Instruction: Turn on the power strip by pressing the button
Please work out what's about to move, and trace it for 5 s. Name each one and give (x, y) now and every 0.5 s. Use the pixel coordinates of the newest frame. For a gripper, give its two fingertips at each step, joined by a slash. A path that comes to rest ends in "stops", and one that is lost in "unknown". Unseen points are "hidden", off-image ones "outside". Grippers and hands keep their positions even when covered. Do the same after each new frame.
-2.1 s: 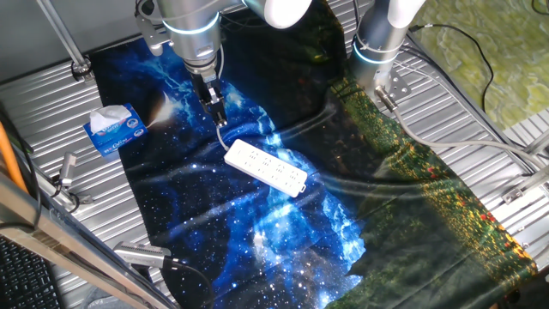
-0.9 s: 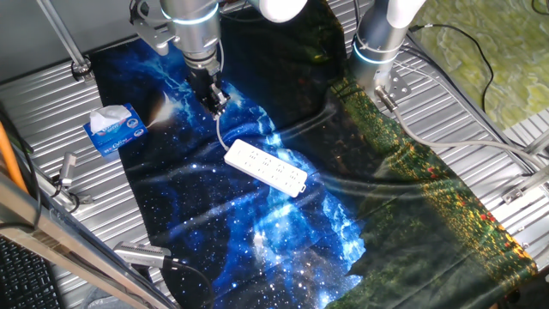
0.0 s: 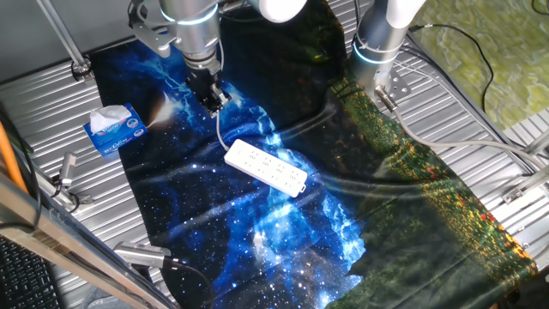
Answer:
gripper: (213, 114)/(213, 114) (216, 117)/(211, 115) (222, 119)/(204, 113) (227, 123)/(198, 108) (227, 127)/(198, 110) (228, 133)/(199, 115) (231, 142)/(204, 124) (234, 146)/(206, 130) (237, 148)/(209, 133) (239, 151)/(211, 135) (237, 150)/(213, 137)

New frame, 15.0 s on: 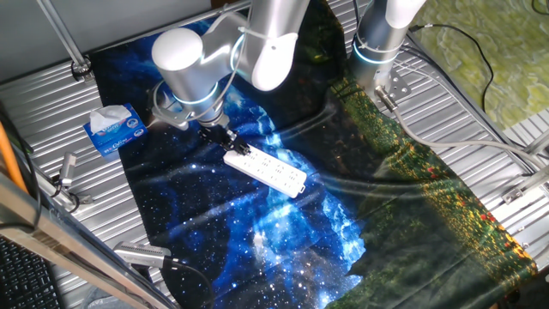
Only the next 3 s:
gripper: (241, 155)/(213, 142) (242, 155)/(214, 143) (243, 154)/(214, 142) (245, 146)/(216, 133) (244, 146)/(219, 133) (238, 142)/(227, 137) (235, 139)/(235, 139)

